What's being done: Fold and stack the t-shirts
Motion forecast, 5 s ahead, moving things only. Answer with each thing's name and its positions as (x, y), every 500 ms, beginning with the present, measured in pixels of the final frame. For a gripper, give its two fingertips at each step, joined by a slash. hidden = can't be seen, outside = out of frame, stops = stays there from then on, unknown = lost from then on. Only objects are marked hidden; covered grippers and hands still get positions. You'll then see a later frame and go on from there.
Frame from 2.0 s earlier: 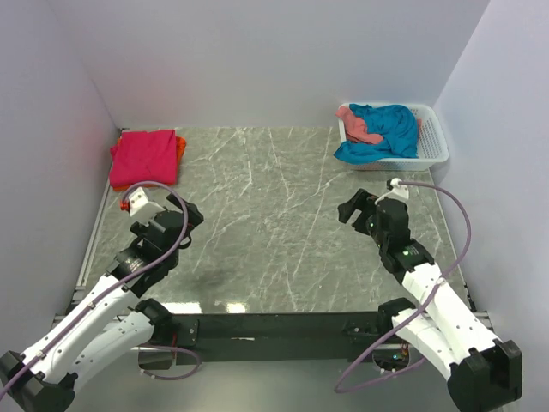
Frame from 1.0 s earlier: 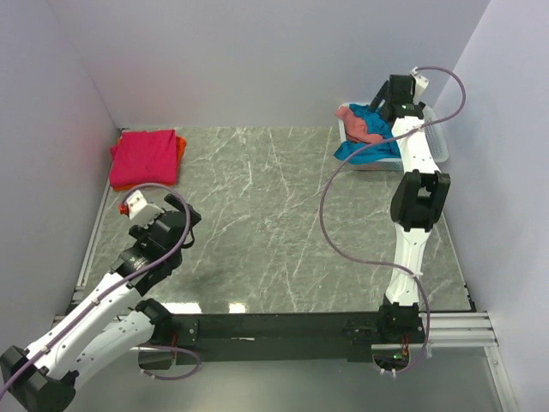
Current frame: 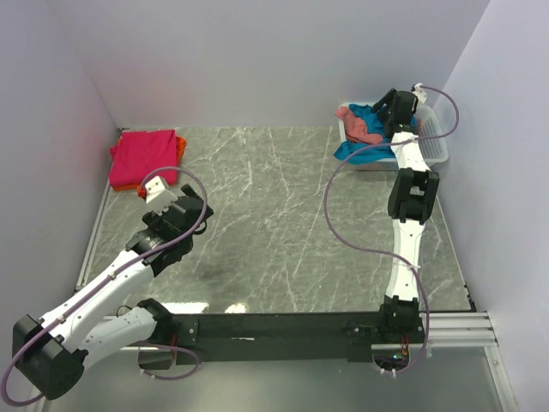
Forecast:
teal t-shirt: (383, 134) (382, 136) (381, 136) (386, 108) (393, 74) (273, 140) (276, 212) stops
robot's left gripper: (176, 220)/(201, 202) (172, 222)/(198, 203) (172, 221)/(197, 203) (175, 221)/(200, 202) (174, 220)/(198, 201) (167, 232)/(189, 211) (171, 240)/(193, 218) (190, 254)/(212, 235) (208, 254)/(221, 244) (215, 244)/(215, 244) (185, 214)/(185, 214)
robot's right gripper: (374, 106)/(385, 117) (377, 123)/(381, 130) (381, 126)/(381, 126) (413, 44)/(413, 44) outside (300, 57)/(300, 57) (341, 191)/(357, 202) (293, 233)/(313, 232) (273, 252)/(293, 249) (288, 251)/(288, 251) (323, 208)/(323, 208)

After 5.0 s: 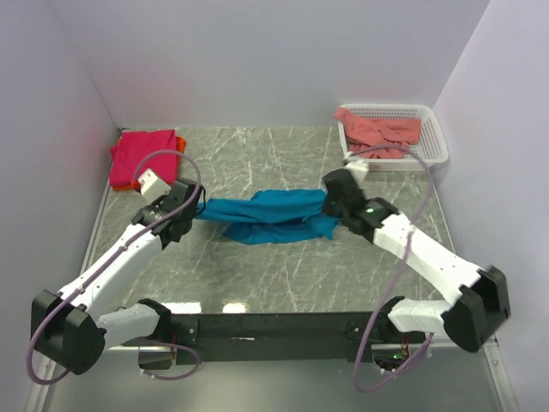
teal t-shirt: (274, 215) (262, 176) (273, 173) (276, 219) (241, 242) (240, 243) (242, 243) (296, 227) (323, 220) stops
robot's left gripper: (183, 210)/(183, 210) (140, 150)/(140, 150) (72, 135)/(72, 135) (146, 126)/(146, 126) (158, 219)/(178, 197) (171, 214)/(191, 193) (170, 211)/(191, 190) (170, 218)/(191, 197) (178, 257)/(200, 237) (207, 279)/(218, 272) (222, 272)/(222, 272)
robot's right gripper: (327, 203)/(327, 203) (375, 129)/(375, 129) (462, 116)/(462, 116) (363, 84)/(363, 84) (300, 171)/(321, 172) (255, 254)/(275, 247) (256, 264)/(277, 262) (331, 210)/(350, 219) (370, 193)/(389, 205) (369, 215)/(388, 230) (364, 248)/(382, 266)

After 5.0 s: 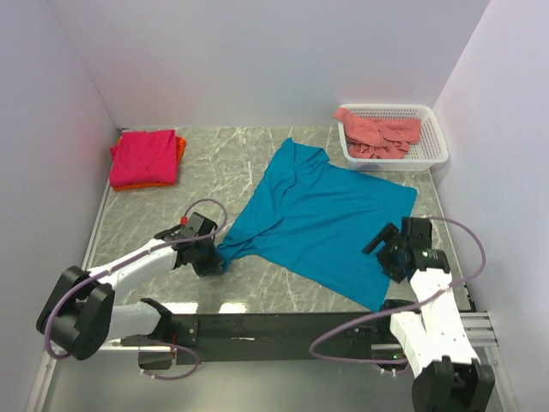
teal t-shirt: (324, 220) (319, 221) (295, 225) (284, 220) (271, 211) (271, 209) (271, 209) (271, 209) (271, 202) (277, 167) (261, 197)
robot's left gripper: (222, 271)/(222, 271) (212, 266)/(212, 266) (167, 257)/(167, 257) (163, 254)/(163, 254) (170, 253)/(170, 253) (175, 251)/(175, 251) (177, 251)/(177, 251) (177, 251)/(177, 251) (175, 238)/(175, 238) (134, 147)/(134, 147) (34, 141)/(34, 141)
robot's right gripper: (363, 251)/(382, 270) (354, 274)/(373, 292) (309, 226)/(331, 236) (276, 181)/(296, 188) (246, 170)/(266, 175) (325, 213)/(351, 222) (343, 249)/(360, 257) (342, 252)/(349, 255) (346, 229)/(346, 229) (401, 124)/(401, 124) (490, 133)/(490, 133)

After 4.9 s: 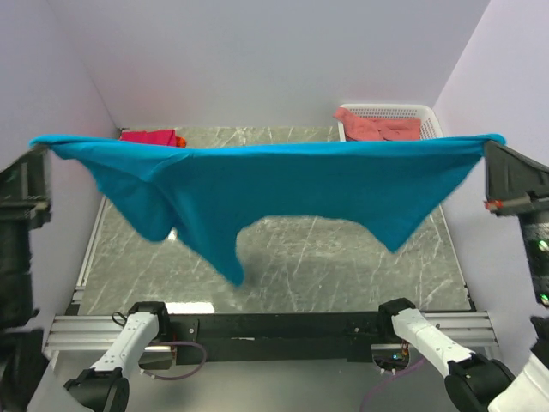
teal t-shirt: (264, 188) (251, 237) (256, 255) (257, 238) (259, 229) (259, 233) (260, 239) stops
robot's left gripper: (42, 139)/(42, 139) (102, 98)/(102, 98) (192, 167)/(192, 167) (190, 154)/(190, 154) (194, 155)/(194, 155) (185, 179)/(185, 179) (179, 210)/(179, 210) (185, 240)/(185, 240) (173, 255)/(191, 237) (188, 212)/(209, 194) (184, 204)/(203, 186)
robot's right gripper: (487, 132)/(487, 132) (408, 136)/(408, 136) (355, 193)/(355, 193) (355, 170)/(355, 170) (357, 169)/(357, 169) (359, 176)/(359, 176) (361, 178)/(361, 178) (364, 187)/(364, 187) (357, 201)/(370, 205) (334, 190)/(352, 195) (328, 191)/(346, 197)

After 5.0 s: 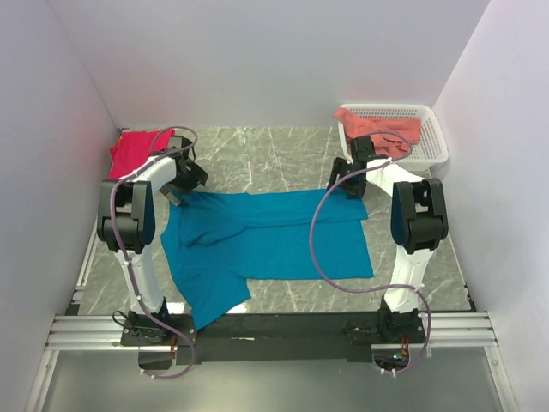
teal t-shirt: (258, 242) (254, 232) (254, 230) (254, 230) (254, 230) (254, 229) (255, 228) (255, 228) (256, 226) (258, 223) (257, 215)
robot's left gripper: (184, 204)/(203, 186) (184, 191)/(202, 173) (183, 188)/(202, 170) (184, 255)/(208, 236) (189, 306)/(208, 288) (202, 300)/(202, 300) (202, 292)/(202, 292) (205, 286)/(205, 286) (207, 280)/(207, 280) (206, 255)/(206, 255) (197, 222)/(197, 222)
robot's right gripper: (328, 191)/(346, 197) (335, 189)/(352, 197) (334, 184)/(353, 190) (336, 198)/(355, 205) (337, 204)/(356, 211) (341, 216)/(360, 225) (350, 254)/(368, 266) (347, 266)/(361, 277) (354, 269)/(354, 269) (353, 252)/(353, 252) (353, 234)/(353, 234)

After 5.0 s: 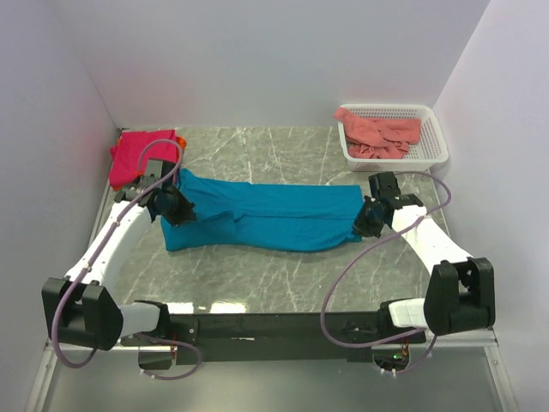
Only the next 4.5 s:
teal t-shirt: (257, 215) (258, 212) (258, 210) (258, 210) (258, 210) (260, 209) (269, 204) (267, 221) stops
robot's left gripper: (195, 218)/(195, 218) (195, 204)/(195, 204) (187, 197)/(204, 184) (187, 206)/(209, 190) (189, 219)/(210, 202) (188, 216)/(210, 200) (202, 180)/(223, 168) (240, 157)/(260, 146) (254, 154)/(274, 143) (245, 204)/(271, 195)
robot's right gripper: (354, 233)/(354, 233) (353, 225)/(353, 225) (351, 212)/(362, 218) (326, 219)/(342, 224) (326, 212)/(342, 218) (334, 184)/(349, 191) (322, 214)/(337, 220) (272, 309)/(284, 303) (274, 274)/(291, 269) (305, 284)/(322, 285)

